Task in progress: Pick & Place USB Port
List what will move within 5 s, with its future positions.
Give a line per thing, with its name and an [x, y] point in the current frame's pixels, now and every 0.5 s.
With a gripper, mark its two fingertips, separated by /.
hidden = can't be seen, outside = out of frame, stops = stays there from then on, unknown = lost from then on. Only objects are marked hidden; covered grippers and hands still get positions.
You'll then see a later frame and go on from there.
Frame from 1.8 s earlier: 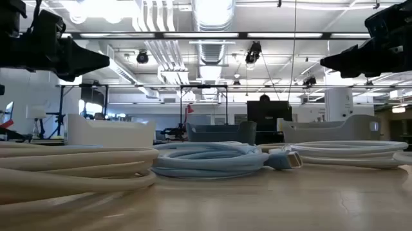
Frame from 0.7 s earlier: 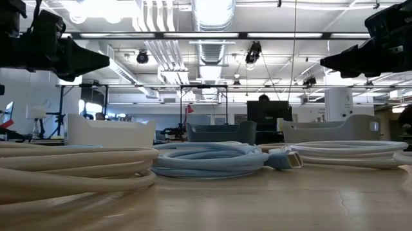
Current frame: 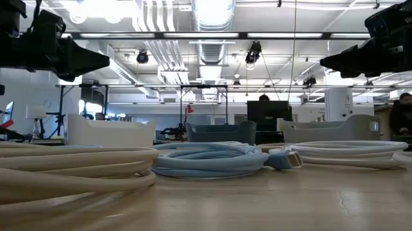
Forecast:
light blue coiled cable: [80, 155] [80, 155] [80, 155] [80, 155] [80, 155] [80, 155] [80, 155] [80, 155] [80, 155] [80, 155] [88, 142]
robot's left gripper: [106, 68]/[105, 66] [106, 68]/[105, 66] [106, 68]/[105, 66] [106, 68]/[105, 66] [106, 66]/[106, 65] [106, 65]/[106, 62] [106, 59]/[106, 56] [111, 56]/[107, 51] [111, 97]/[104, 94] [99, 129]/[91, 129] [90, 153]/[81, 155]
robot's right gripper: [324, 62]/[321, 63] [324, 62]/[321, 64] [324, 62]/[321, 63] [324, 60]/[321, 61] [323, 58]/[321, 61] [324, 27]/[322, 30] [321, 32]/[318, 37] [320, 25]/[316, 33] [304, 27]/[302, 37] [271, 45]/[271, 52] [246, 89]/[250, 91]

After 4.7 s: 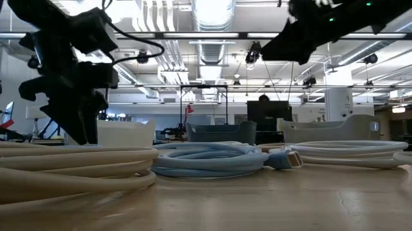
light blue coiled cable: [80, 155] [92, 133] [104, 112] [116, 90] [113, 91] [102, 110] [100, 118] [101, 119] [102, 118] [104, 119] [106, 121]
robot's left gripper: [94, 141]/[85, 141] [86, 157]/[79, 159] [114, 122]/[113, 122] [129, 75]/[129, 76] [122, 70]/[122, 72] [108, 92]/[107, 94] [107, 101]/[107, 104] [110, 98]/[109, 105] [110, 98]/[109, 105] [109, 96]/[108, 103] [112, 103]/[111, 110]
robot's right gripper: [257, 57]/[259, 62] [234, 94]/[238, 95] [227, 116]/[230, 115] [222, 115]/[225, 114] stops

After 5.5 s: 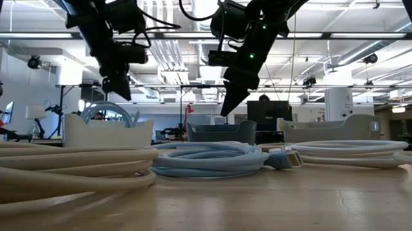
light blue coiled cable: hidden hidden hidden hidden hidden hidden [8, 117] [52, 83] [107, 81] [113, 101] [109, 118]
light blue coiled cable: [214, 160] [214, 160] [214, 160] [214, 160] [214, 160] [214, 160] [220, 159] stops
beige coiled cable: [68, 172] [68, 172] [68, 172] [68, 172] [68, 172] [68, 172] [78, 175] [81, 176] stops
robot's left gripper: [127, 90]/[128, 96] [132, 97]/[129, 96] [95, 81]/[85, 73] outside outside outside outside [85, 56]/[84, 57] [114, 51]/[116, 52] [103, 83]/[104, 84] [90, 103]/[92, 104]
robot's right gripper: [222, 115]/[223, 113] [220, 114]/[220, 115] [209, 109]/[207, 114] [208, 132]/[206, 137] [204, 134]/[207, 137] stops

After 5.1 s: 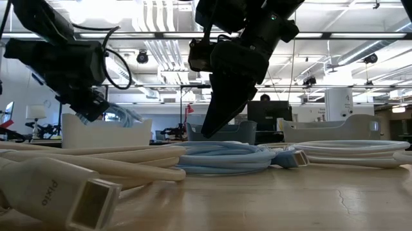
light blue coiled cable: [223, 158] [223, 158] [223, 158] [223, 158] [223, 158] [223, 158] [224, 158] [226, 158] [229, 157] [233, 153] [227, 147]
robot's left gripper: [88, 105]/[90, 106] [89, 102]/[95, 106] [98, 95]/[105, 100] [92, 103]/[98, 109] [112, 83]/[118, 88] [148, 87]/[151, 83] [151, 120]/[155, 112] [167, 143]/[172, 136] [172, 145]/[177, 138] [173, 144]/[178, 137] [171, 116]/[174, 107]
robot's right gripper: [204, 133]/[205, 136] [204, 133]/[205, 136] [204, 133]/[205, 136] [206, 133]/[206, 136] [208, 136]/[209, 138] [216, 153]/[216, 153] [215, 142]/[215, 142] [235, 145]/[235, 144] [246, 143]/[248, 140] [255, 155]/[257, 152] [249, 153]/[249, 153]

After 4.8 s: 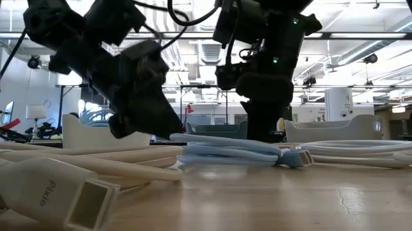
light blue coiled cable: [232, 151] [220, 140] [194, 126] [187, 127] [183, 125] [165, 104] [133, 83] [113, 97] [112, 100] [110, 104] [107, 115]
robot's left gripper: [175, 136]/[180, 127] [157, 97]/[160, 87] [160, 99]/[163, 91] [160, 111]/[160, 111] [159, 108]/[159, 108] [147, 83]/[147, 83] [120, 53]/[120, 53] [99, 68]/[99, 68] [99, 75]/[99, 75] [96, 79]/[96, 79] [95, 81]/[97, 83]
robot's right gripper: [250, 154]/[251, 152] [227, 131]/[227, 131] [202, 98]/[202, 98] [201, 97]/[201, 97] [201, 97]/[204, 97] [200, 93]/[206, 94] [203, 96]/[208, 96] stops

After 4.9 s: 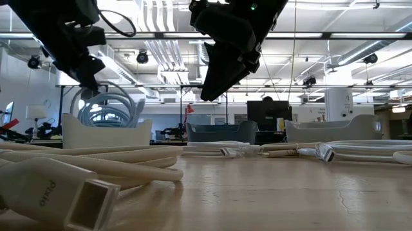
light blue coiled cable: [107, 114] [106, 123] stops
white coiled cable: [219, 150] [219, 150] [219, 150] [219, 150] [219, 150] [219, 150] [221, 149] [225, 116] [227, 84] [229, 115] [231, 123]
robot's left gripper: [94, 84]/[96, 86] [93, 77]/[99, 85] [113, 79]/[120, 83] [140, 92]/[141, 86] [137, 99]/[133, 87] [137, 99]/[133, 87] [136, 100]/[133, 88] stops
robot's right gripper: [205, 98]/[209, 99] [204, 99]/[209, 99] [197, 125]/[204, 122] [195, 123]/[203, 120] [198, 132]/[206, 129] [198, 151]/[206, 148] [201, 158]/[203, 157] [204, 112]/[204, 112] [200, 72]/[202, 72] [208, 116]/[209, 116] [208, 124]/[213, 123]

